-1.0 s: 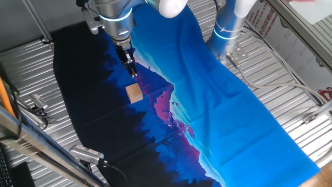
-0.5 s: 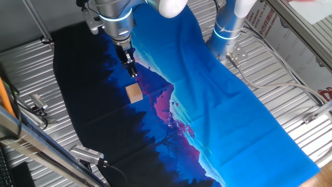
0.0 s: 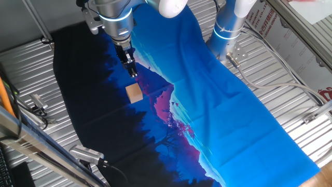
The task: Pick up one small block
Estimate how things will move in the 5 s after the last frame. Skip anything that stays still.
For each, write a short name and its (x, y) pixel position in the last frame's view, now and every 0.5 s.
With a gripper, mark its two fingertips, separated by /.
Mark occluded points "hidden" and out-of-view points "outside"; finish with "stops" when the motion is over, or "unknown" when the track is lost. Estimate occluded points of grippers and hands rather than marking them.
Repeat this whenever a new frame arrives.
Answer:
gripper: (133, 76)/(123, 59) (133, 76)/(123, 60) (131, 75)/(125, 66) (117, 79)/(117, 79) (116, 79)/(116, 79) (121, 81)/(121, 81) (123, 82)/(123, 82) (125, 83)/(124, 83) (127, 90)/(123, 80) (130, 96)/(124, 79) (132, 100)/(126, 82)

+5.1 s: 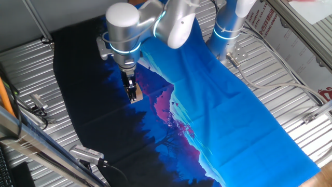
small wooden block: (134, 93) (134, 93) (135, 93) (134, 92) (132, 88) (130, 80) (130, 76) (132, 76) (134, 79) (135, 85) (134, 87)
gripper: (133, 100)/(127, 83) (134, 102)/(129, 85) (134, 101)/(129, 86) (132, 98)/(129, 88) (129, 93)/(125, 83) (128, 83)/(124, 72) (128, 80)/(124, 70) (131, 81)/(127, 71) (133, 87)/(129, 76) (135, 89)/(130, 79) (136, 92)/(129, 77)

